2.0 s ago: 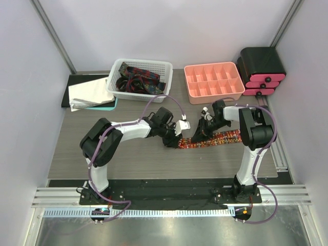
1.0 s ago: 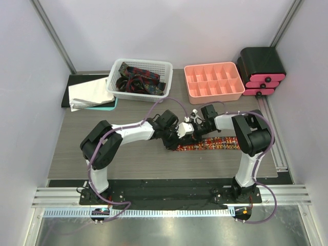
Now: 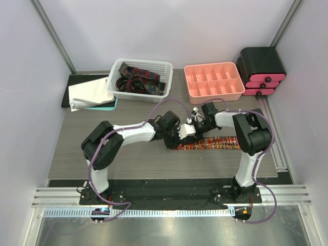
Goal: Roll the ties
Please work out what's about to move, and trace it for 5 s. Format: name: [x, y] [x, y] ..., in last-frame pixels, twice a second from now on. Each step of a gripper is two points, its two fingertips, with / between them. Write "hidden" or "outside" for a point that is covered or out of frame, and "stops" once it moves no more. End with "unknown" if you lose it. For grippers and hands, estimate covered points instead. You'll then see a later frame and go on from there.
robot's left gripper: [176, 142]/[177, 147] [177, 142]/[178, 147] [176, 141]/[178, 146] [168, 138]/[173, 151] [176, 137]/[179, 150] [181, 136]/[183, 148] [183, 140]/[185, 146] [183, 141]/[184, 147] [183, 140]/[185, 146] [184, 140]/[185, 146] [180, 138]/[182, 147]
robot's right gripper: [182, 142]/[184, 143] [179, 139]/[183, 142] [180, 142]/[180, 142] [181, 142]/[181, 142] [188, 144]/[188, 144] [187, 144]/[188, 144] [183, 144]/[183, 144] [183, 143]/[184, 143] [190, 137]/[195, 140] [185, 140]/[186, 141] [189, 141]/[189, 141]

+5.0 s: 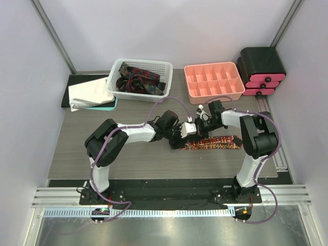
red and orange patterned tie: [212, 142] [212, 146] [209, 145] [205, 143] [204, 143] [204, 143] [202, 142] [199, 141] stops
robot's left gripper: [182, 139]/[184, 147] [176, 139]/[179, 150] [183, 138]/[185, 150] [181, 141]/[182, 146] [180, 140]/[181, 146] [180, 141]/[181, 146] [179, 141]/[180, 146] [177, 144]/[177, 150] [177, 141]/[178, 146] stops
robot's right gripper: [188, 141]/[188, 141] [192, 143]/[192, 143] [188, 144]/[188, 144] [181, 141]/[182, 142] [183, 136]/[188, 139] [181, 140]/[182, 141] [189, 144]/[191, 145] [188, 144]/[189, 145] [183, 137]/[186, 139] [178, 139]/[182, 142] [180, 140]/[180, 140]

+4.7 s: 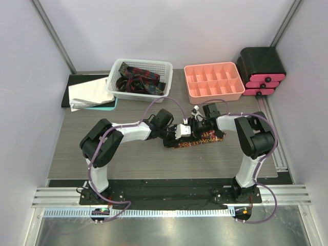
robot's left gripper: [177, 141]/[178, 146] [177, 141]/[177, 146] [177, 141]/[178, 146] [176, 138]/[177, 148] [172, 138]/[174, 150] [178, 138]/[179, 148] [180, 141]/[180, 145] [178, 139]/[179, 143] [179, 138]/[180, 142] [179, 138]/[180, 142] [175, 135]/[176, 146]
robot's right gripper: [179, 139]/[181, 141] [180, 140]/[180, 140] [179, 140]/[182, 143] [182, 143]/[182, 143] [183, 143]/[183, 143] [183, 143]/[183, 143] [184, 140]/[186, 141] [189, 140]/[190, 140] [187, 138]/[190, 140] [183, 139]/[186, 141] [187, 141]/[187, 142]

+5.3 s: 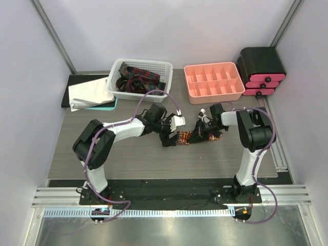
robot's left gripper: [175, 131]/[177, 145] [181, 131]/[181, 147] [184, 137]/[184, 142] [182, 139]/[182, 144] [179, 136]/[180, 141] [176, 138]/[177, 143] [176, 138]/[177, 142] [176, 138]/[177, 143] [172, 133]/[175, 144] [178, 129]/[180, 143] [181, 137]/[183, 142]
robot's right gripper: [188, 142]/[188, 143] [187, 141]/[187, 141] [187, 141]/[188, 142] [190, 129]/[193, 131] [192, 139]/[193, 140] [193, 142]/[194, 143] [187, 136]/[191, 139] [180, 136]/[182, 137] [184, 137]/[184, 137] [186, 138]/[186, 138] [186, 138]/[186, 139]

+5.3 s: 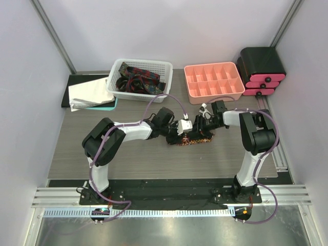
red and orange patterned tie: [195, 138] [194, 139] [194, 138] [194, 136] [193, 138] [191, 141] [190, 144] stops
robot's left gripper: [181, 138]/[181, 143] [178, 138]/[179, 143] [176, 135]/[176, 147] [174, 125]/[176, 142] [181, 128]/[182, 144] [182, 135]/[183, 147] [179, 143]/[179, 149] [177, 142]/[177, 148] [175, 142]/[176, 147] stops
robot's right gripper: [187, 136]/[190, 139] [184, 137]/[188, 139] [188, 138]/[188, 139] [189, 140]/[189, 140] [189, 140]/[189, 140] [187, 142]/[187, 142] [187, 144]/[188, 145] [189, 143]/[190, 144] [187, 143]/[190, 144] [182, 138]/[186, 141] [184, 142]/[184, 142]

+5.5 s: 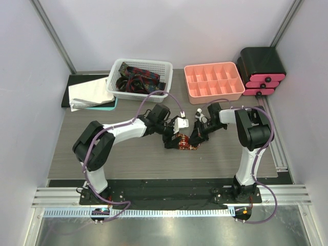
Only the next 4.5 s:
robot's left gripper: [179, 134]/[180, 147] [182, 138]/[183, 149] [182, 140]/[183, 145] [182, 140]/[183, 145] [182, 138]/[184, 148] [186, 139]/[187, 148] stops
robot's right gripper: [188, 144]/[188, 144] [188, 144]/[188, 144] [188, 140]/[192, 142] [187, 138]/[190, 139] [191, 140]/[191, 140] [192, 140]/[192, 140] [193, 133]/[202, 138] [191, 136]/[199, 142] [191, 139]/[195, 142] [192, 139]/[192, 139]

